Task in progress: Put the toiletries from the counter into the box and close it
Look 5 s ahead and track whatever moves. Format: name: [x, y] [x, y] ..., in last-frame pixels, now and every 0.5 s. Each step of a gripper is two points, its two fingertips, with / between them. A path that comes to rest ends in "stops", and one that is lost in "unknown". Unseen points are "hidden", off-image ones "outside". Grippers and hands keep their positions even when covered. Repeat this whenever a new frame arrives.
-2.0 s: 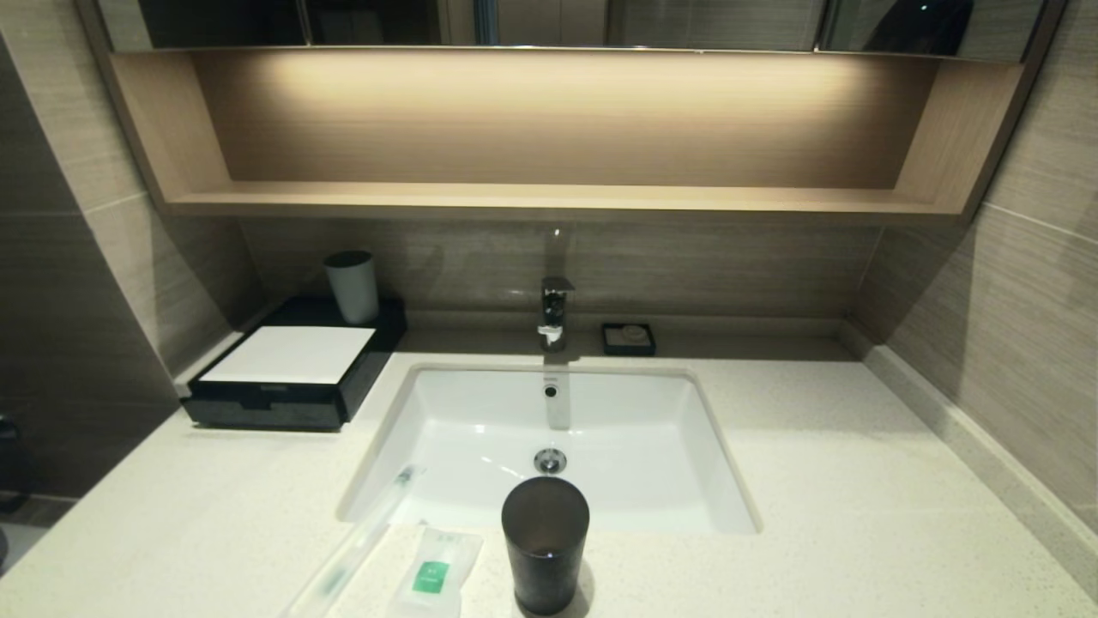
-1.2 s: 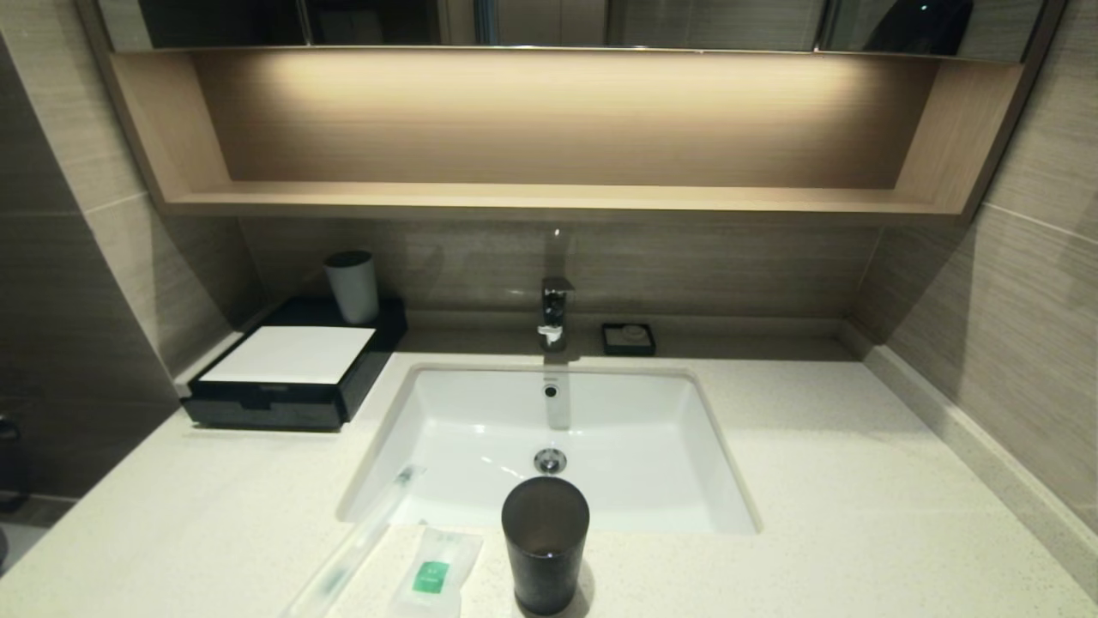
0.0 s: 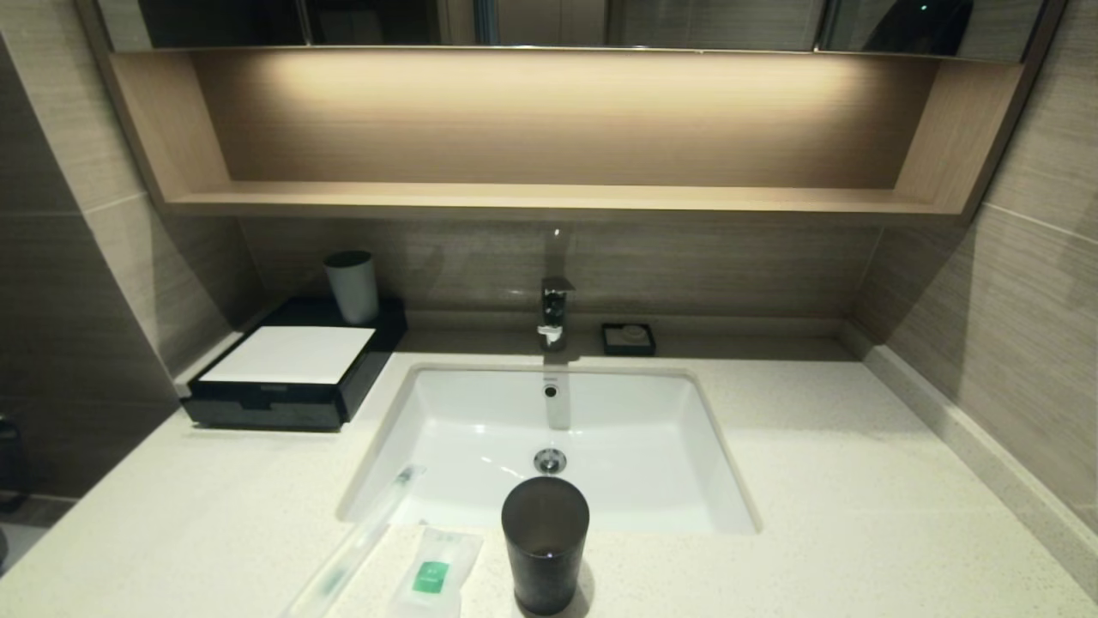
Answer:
robot's left gripper: outside outside outside outside [63, 465]/[66, 465] [159, 404]/[162, 404] [194, 396]/[196, 396] [211, 392]/[213, 392] [218, 398]/[221, 398] [220, 395]/[222, 395] [211, 397]/[213, 397]

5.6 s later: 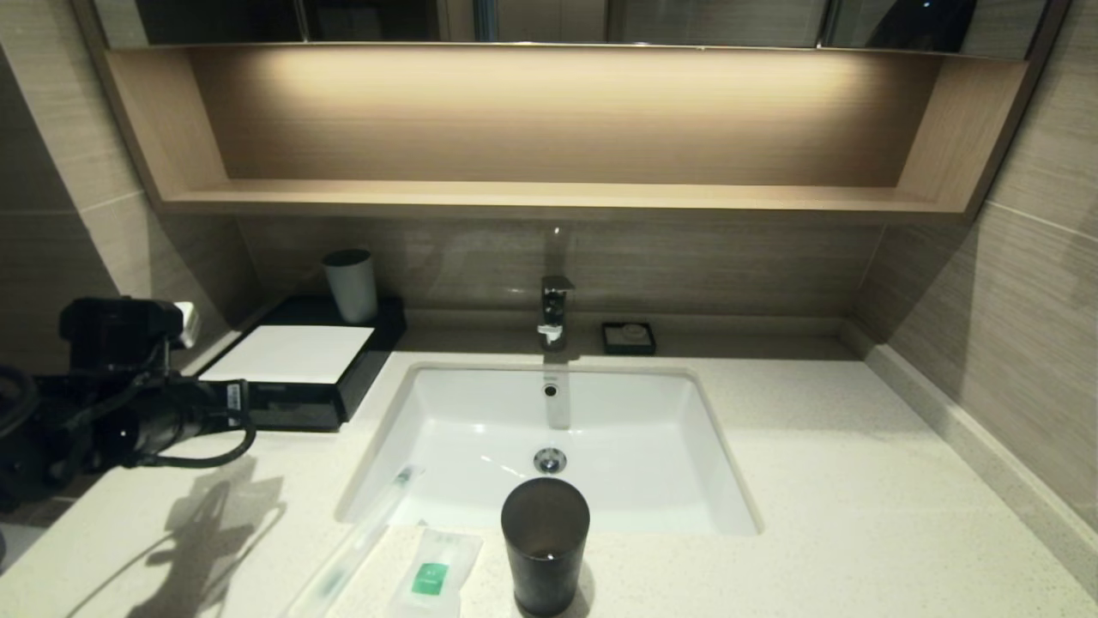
robot's left gripper: [217, 405]/[219, 405] [227, 420]/[230, 419] [237, 415]/[239, 414] [232, 405]/[234, 405] [231, 407]/[234, 406] [225, 402]/[227, 402] [240, 402]/[242, 402] [249, 403]/[251, 402] [252, 401]/[255, 401] [253, 402]/[255, 402] [246, 398]/[248, 397]

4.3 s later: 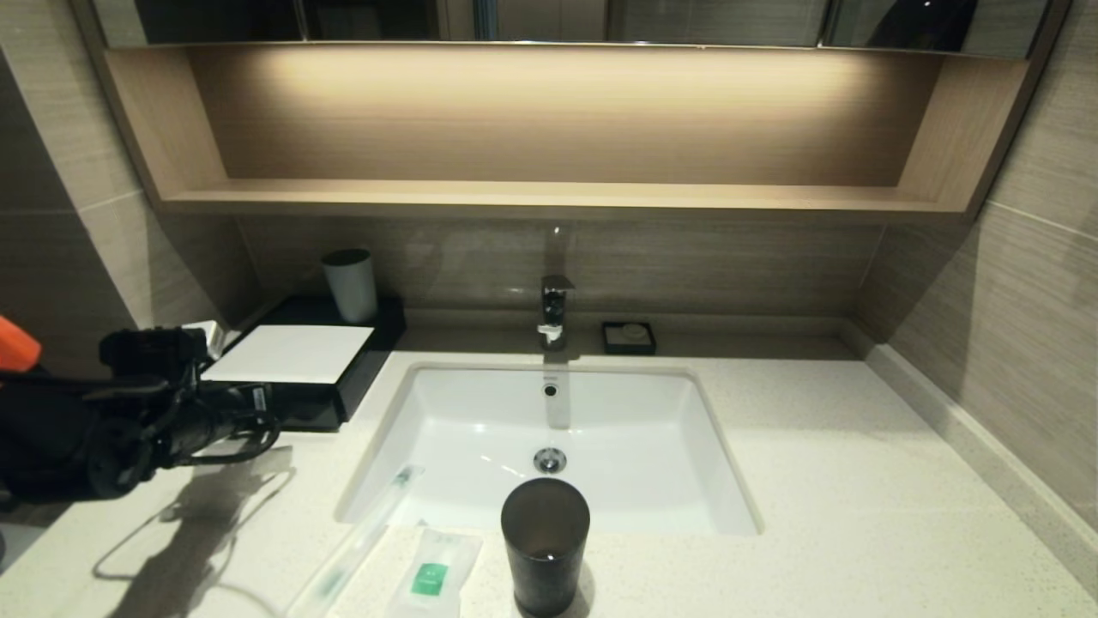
black amenity box drawer: [280, 388] [280, 388] [280, 388] [280, 388] [280, 388] [280, 388] [280, 388] [280, 388] [278, 391] [274, 399] [268, 407]

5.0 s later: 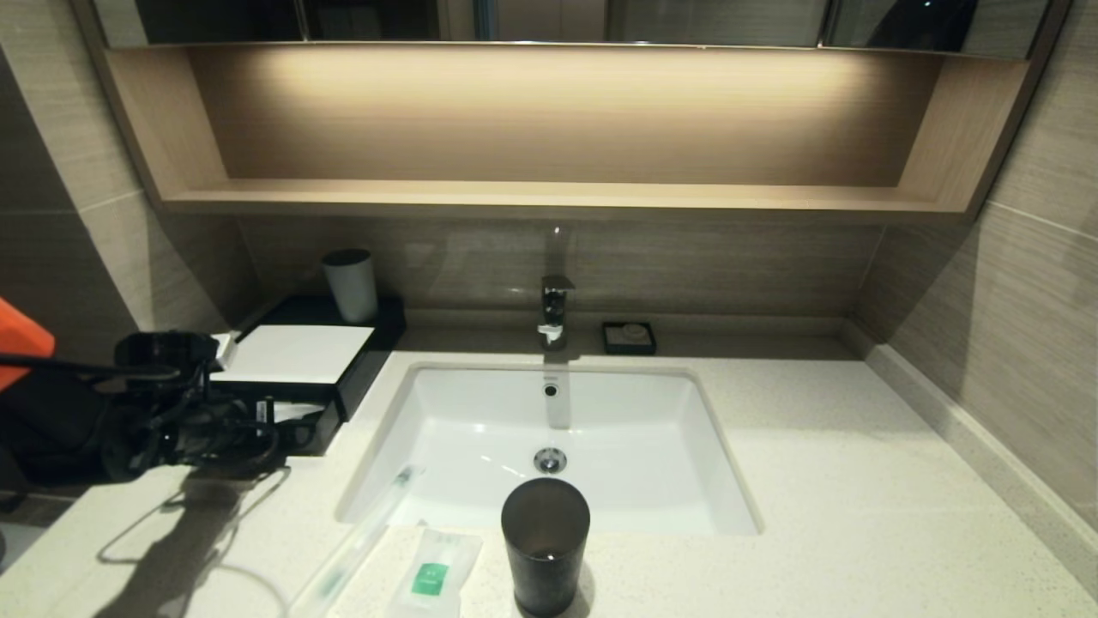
black amenity box drawer: [268, 407] [267, 409] [262, 415] [258, 420] [254, 426] [247, 432] [241, 440] [235, 447] [228, 453] stops
robot's left gripper: [257, 421]/[259, 421] [251, 425]/[253, 425] [248, 438]/[250, 438] [242, 447]/[244, 447] [236, 455]/[238, 455] [229, 467]/[231, 467] [221, 480]/[224, 480] [213, 493]/[216, 493] [206, 507]/[208, 507] [197, 475]/[200, 475] [176, 402]/[178, 402]

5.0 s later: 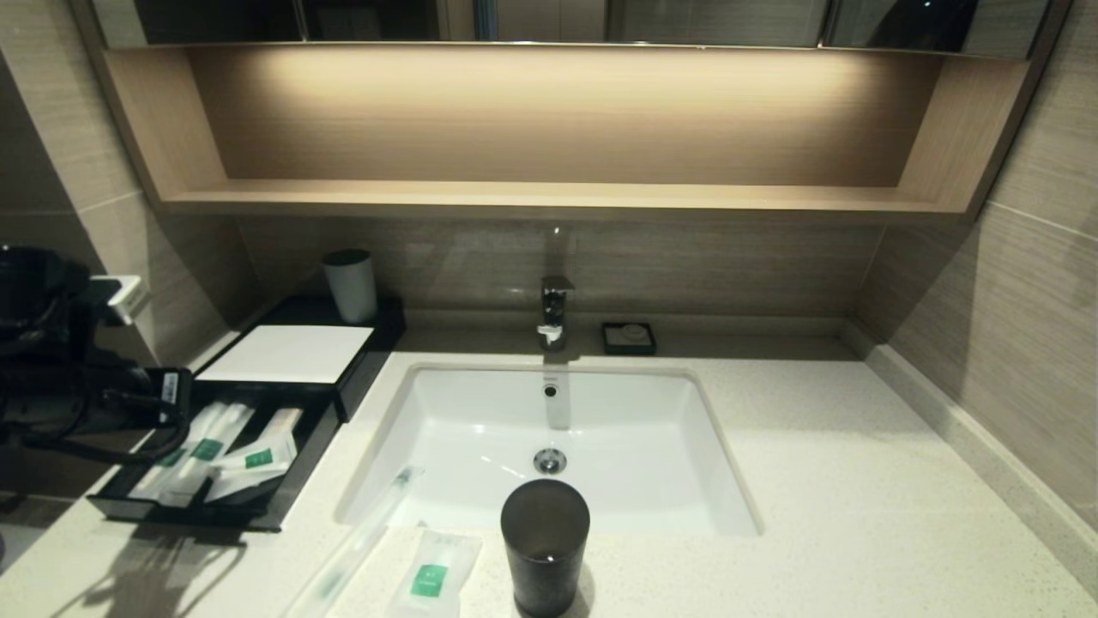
robot's left gripper: [176, 402]/[178, 402] [167, 380]/[170, 381] [233, 382]/[235, 383] [275, 434]/[277, 435] [293, 485]/[295, 486] [292, 520]/[293, 521] [295, 532]/[297, 533] [294, 544]/[306, 552] [282, 551]/[331, 588] [277, 556]/[338, 605] [280, 562]/[345, 616]

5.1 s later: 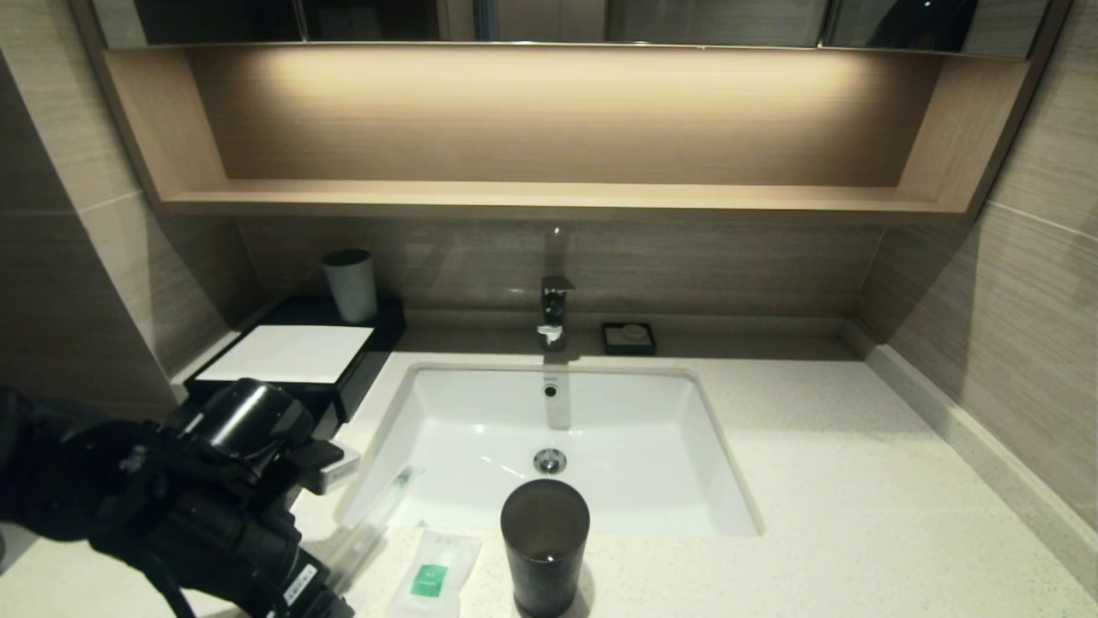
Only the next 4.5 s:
long wrapped toothbrush packet: [353, 548] [353, 548] [353, 548] [354, 546] [355, 528] [352, 505] [276, 414] [158, 409] [154, 436] [151, 462]
robot's left gripper: [280, 563]/outside [281, 566]/outside [283, 569]/outside [296, 573]/[339, 609] [314, 591]/[318, 594] [316, 546]/[320, 548] [249, 452]/[255, 453] [131, 446]/[138, 446] [105, 478]/[112, 477] [120, 491]/[127, 491]

